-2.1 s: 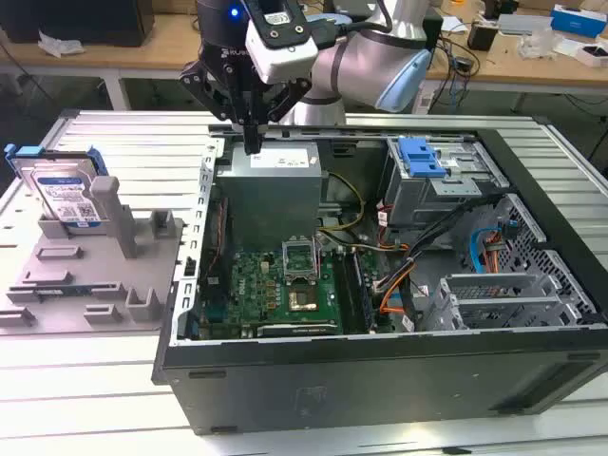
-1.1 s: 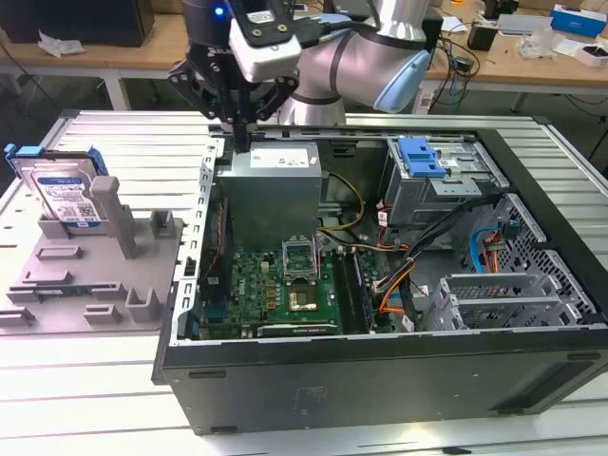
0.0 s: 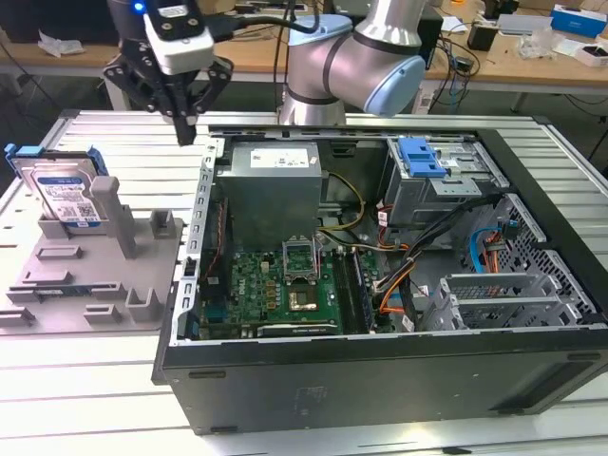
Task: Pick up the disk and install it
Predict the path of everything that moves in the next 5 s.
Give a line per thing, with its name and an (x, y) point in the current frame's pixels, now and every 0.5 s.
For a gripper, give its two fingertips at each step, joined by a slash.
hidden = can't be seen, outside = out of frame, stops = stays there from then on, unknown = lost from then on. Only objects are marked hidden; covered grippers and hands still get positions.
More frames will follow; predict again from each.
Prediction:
gripper: (187, 142)/(187, 142) (167, 140)/(167, 140) (150, 138)/(150, 138) (134, 136)/(134, 136) (107, 132)/(106, 132) (94, 131)/(93, 131) (79, 129)/(78, 129) stops

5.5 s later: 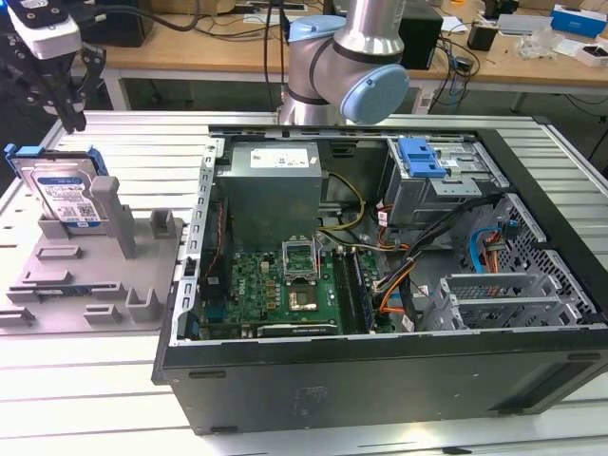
gripper: (77, 130)/(75, 130) (88, 127)/(60, 132) (90, 126)/(57, 133) (89, 125)/(57, 134) (88, 124)/(57, 135) (86, 123)/(57, 136) (84, 123)/(57, 137) (82, 126)/(56, 140) (84, 126)/(60, 141) (82, 125)/(62, 142) (82, 124)/(65, 141)

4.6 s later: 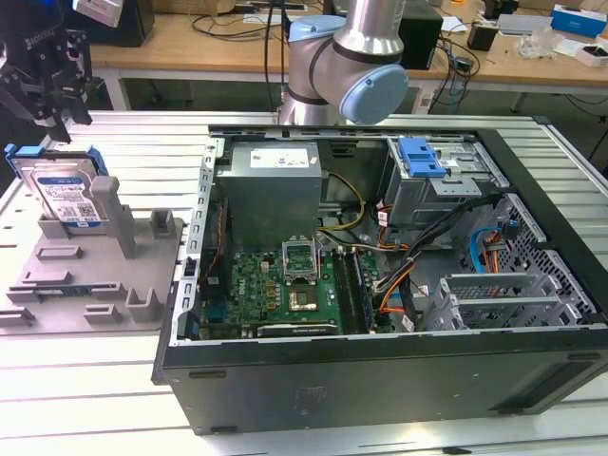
gripper: (82, 125)/(63, 142) (82, 124)/(65, 140) (82, 123)/(67, 139) (77, 122)/(62, 138) (74, 119)/(59, 135) (60, 120)/(45, 136) (50, 121)/(35, 137) (42, 124)/(26, 141) (41, 129)/(26, 146) (38, 132)/(24, 148) (38, 134)/(24, 151)

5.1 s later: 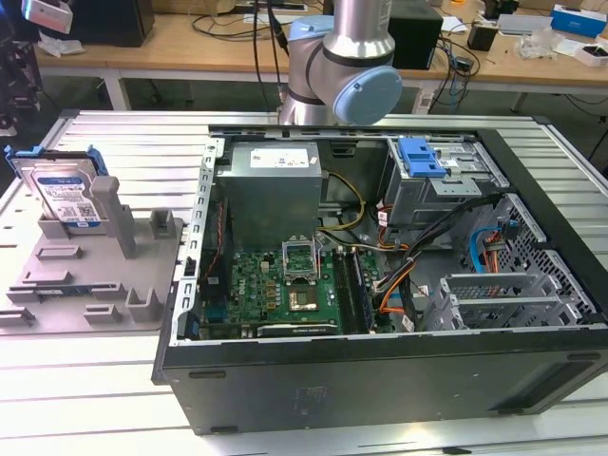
gripper: (38, 134)/(24, 151) (37, 137)/(24, 154) (37, 140)/(24, 157) (38, 141)/(26, 158) (39, 143)/(26, 160) (39, 145)/(27, 162) (39, 147)/(28, 164) (39, 150)/(28, 167) stops

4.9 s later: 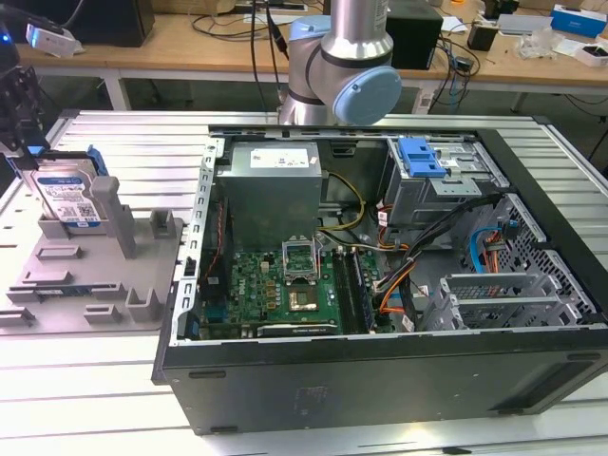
gripper: (41, 153)/(30, 170) (41, 154)/(31, 171) (43, 154)/(32, 172) (43, 156)/(33, 173) (44, 157)/(33, 174) (45, 158)/(34, 175) (45, 159)/(35, 177) (46, 161)/(36, 178) stops

